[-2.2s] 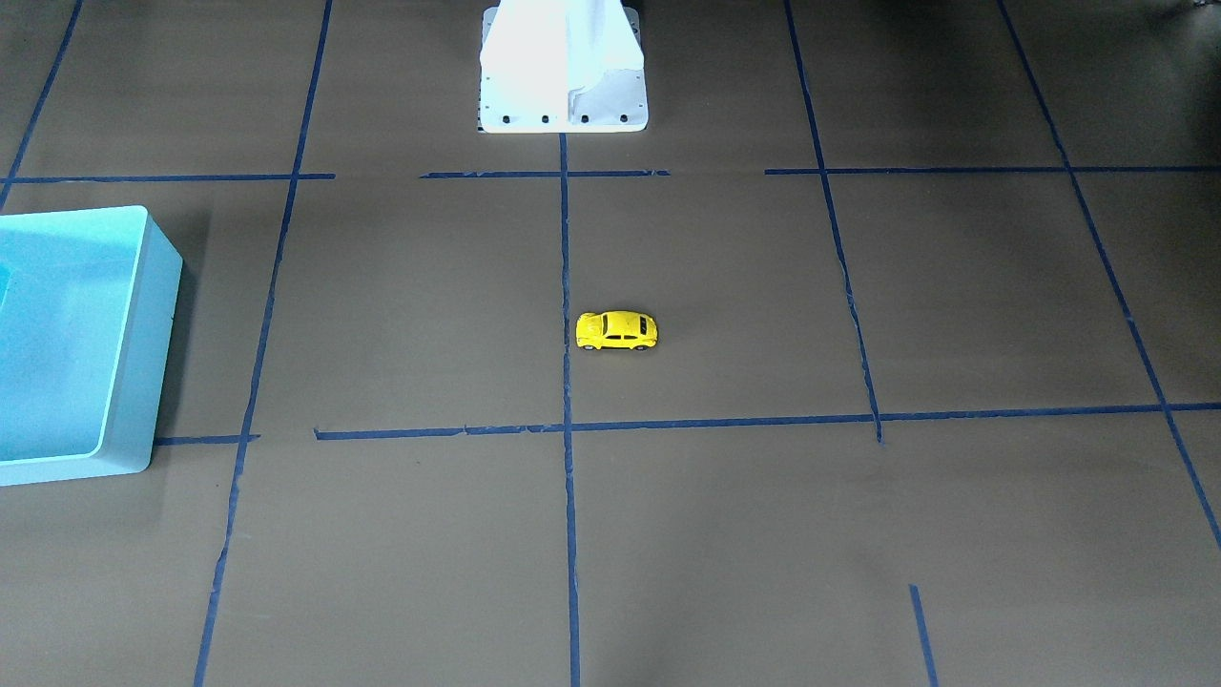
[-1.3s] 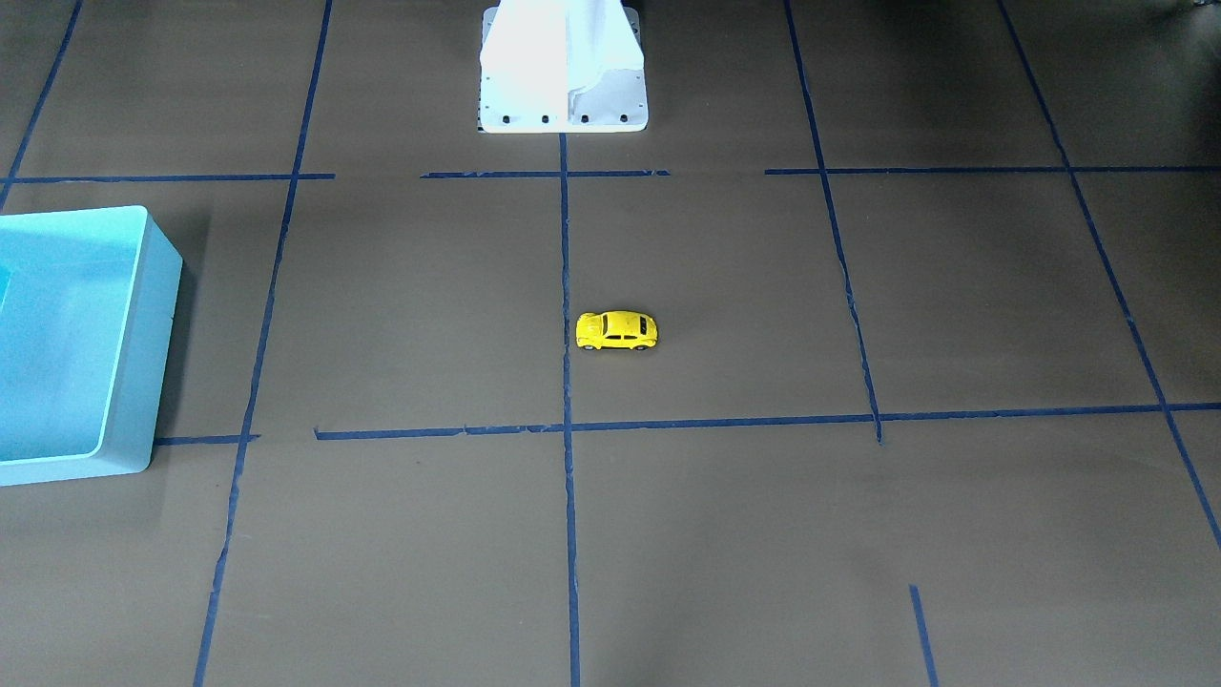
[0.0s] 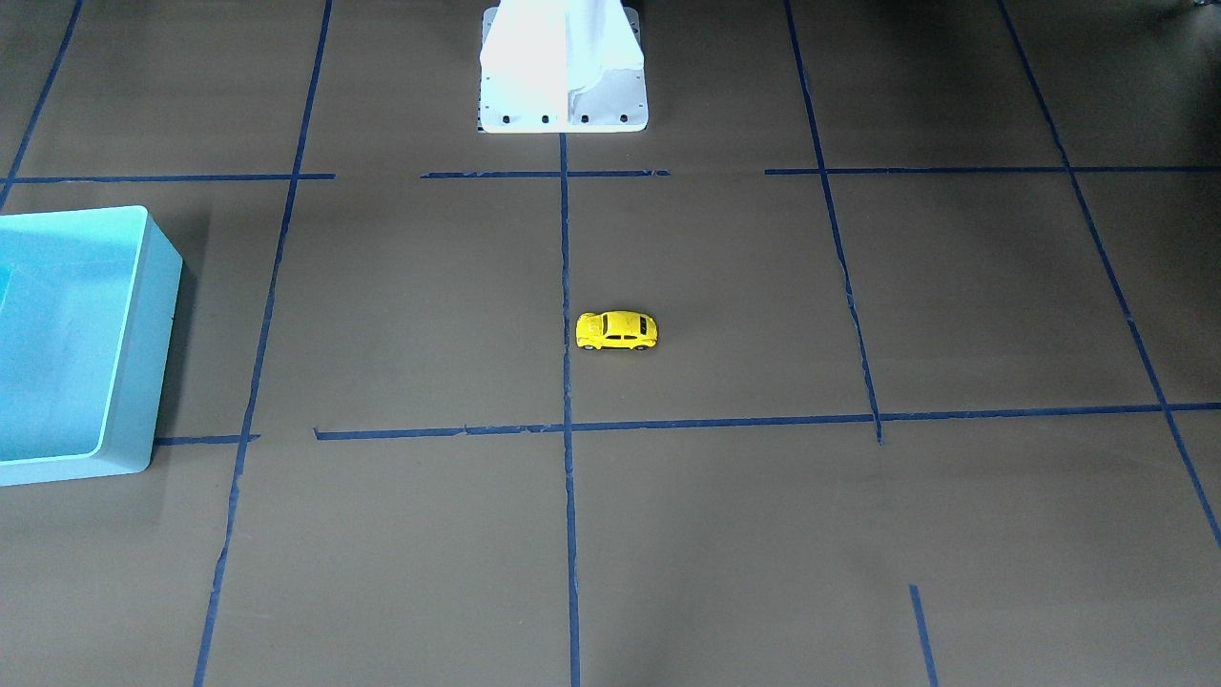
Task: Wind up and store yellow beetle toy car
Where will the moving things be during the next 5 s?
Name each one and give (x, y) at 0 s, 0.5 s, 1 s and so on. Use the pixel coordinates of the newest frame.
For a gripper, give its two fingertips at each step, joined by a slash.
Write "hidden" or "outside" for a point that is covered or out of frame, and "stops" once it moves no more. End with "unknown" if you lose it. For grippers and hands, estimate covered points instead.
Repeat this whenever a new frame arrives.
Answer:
robot's left gripper: outside outside (1162, 332)/(1079, 290) (991, 337)/(923, 284) (838, 328)/(787, 270) (691, 291)/(660, 231) (616, 280)/(592, 220) (599, 297)/(581, 237) (595, 343)/(589, 284) stops

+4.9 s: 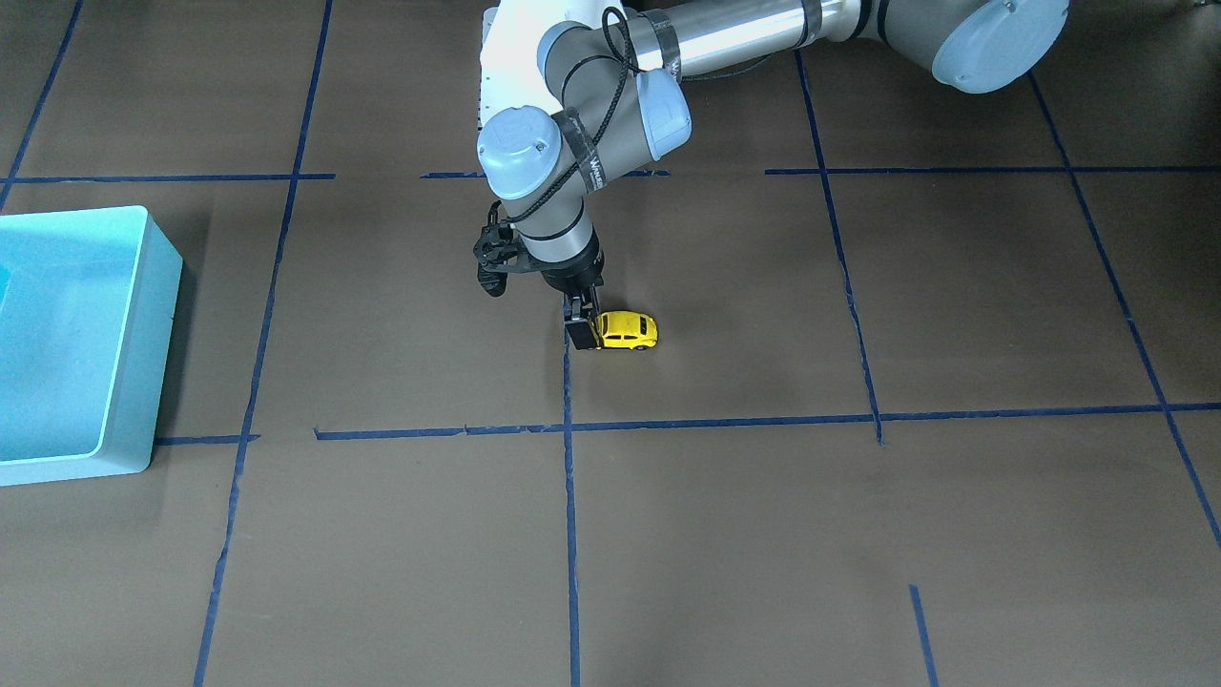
yellow beetle toy car: (616, 330) (616, 330) (616, 330) (615, 330) (611, 329) (608, 327) (597, 326) (567, 326) (537, 326) (536, 328) (555, 330)
robot's left gripper: (595, 345)/(595, 289) (596, 352)/(596, 296) (592, 356)/(593, 301) (591, 358)/(594, 306) (589, 356)/(592, 312) (590, 351)/(592, 321) (563, 343)/(567, 312) (519, 337)/(521, 306) (495, 341)/(496, 310) (501, 342)/(502, 311) (525, 348)/(525, 317)

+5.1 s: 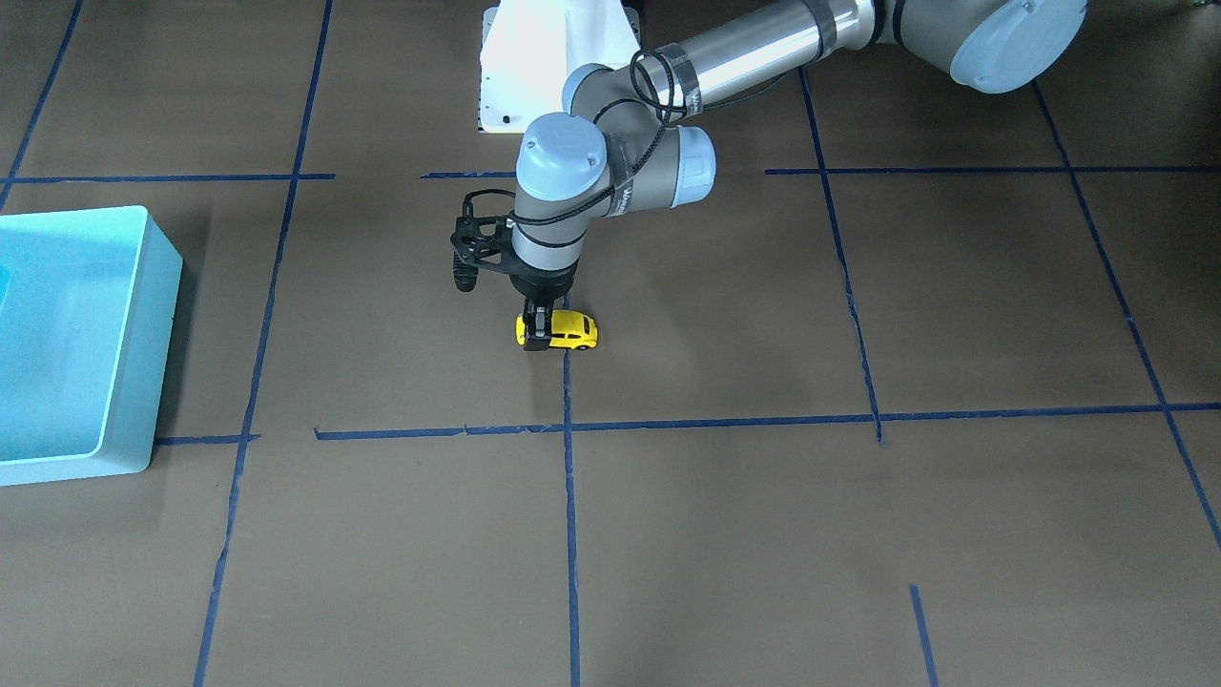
yellow beetle toy car: (557, 330) (598, 333) (639, 337) (517, 348) (303, 364) (222, 370) stops
robot's left gripper: (530, 349)/(530, 318) (573, 358)/(571, 328) (612, 359)/(609, 329) (682, 344)/(678, 292) (738, 314)/(735, 262) (799, 311)/(789, 257) (972, 299)/(934, 243) outside/(1144, 218) outside/(1201, 201) outside outside
robot's right gripper: outside outside outside outside outside outside outside outside outside (4, 224)/outside (130, 223)/(44, 277)

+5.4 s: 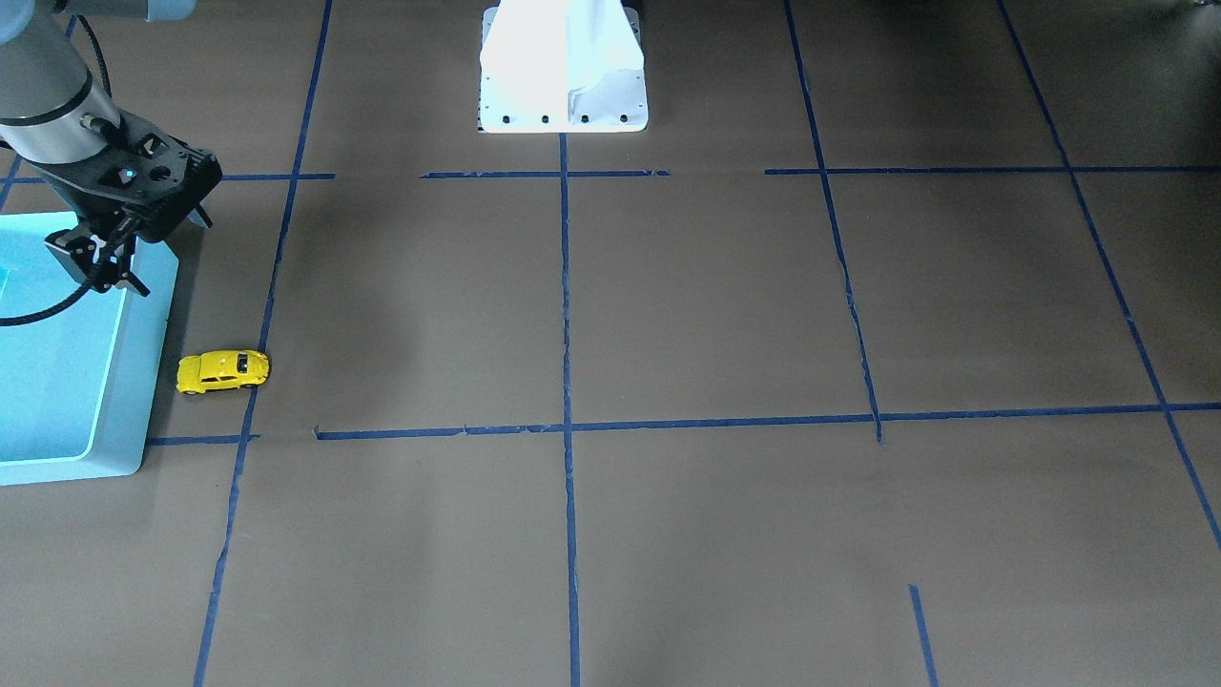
yellow beetle toy car: (223, 370) (223, 370) (223, 370) (223, 370) (223, 370) (223, 370) (224, 370) (225, 368) (204, 337) (180, 303) (94, 273)
robot's right gripper: (204, 226)/(149, 289) (212, 248)/(186, 315) (201, 288)/(189, 353) (204, 313)/(194, 376) (219, 329)/(212, 392) (222, 336)/(215, 400) (228, 335)/(222, 397) (233, 344)/(232, 388) (241, 336)/(241, 366) (209, 292)/(205, 325) (85, 257)/(75, 292)

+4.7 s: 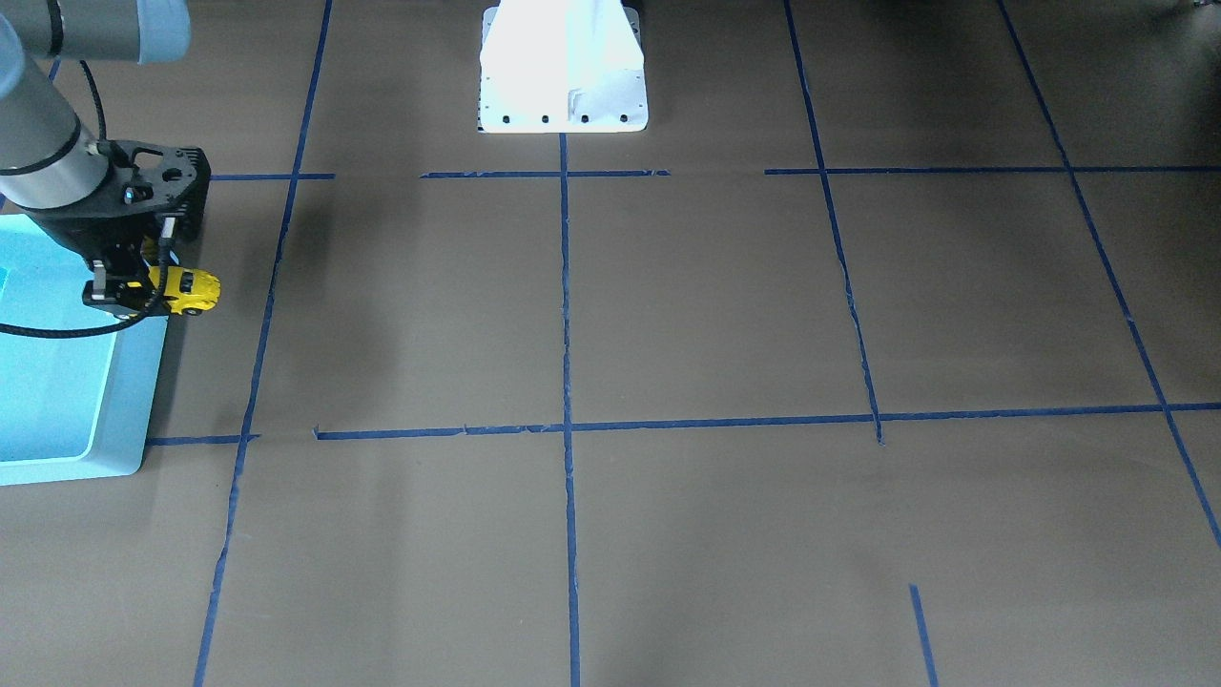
yellow beetle toy car: (170, 288) (34, 262) (26, 297) (20, 332) (32, 344) (55, 341) (73, 340) stops
robot's right gripper: (165, 272)/(158, 307) (39, 248)/(29, 283) (14, 278)/(5, 312) (22, 323)/(11, 355) (65, 332)/(57, 363) (93, 329)/(86, 359) (91, 317)/(81, 358) (63, 296)/(40, 359) outside outside outside

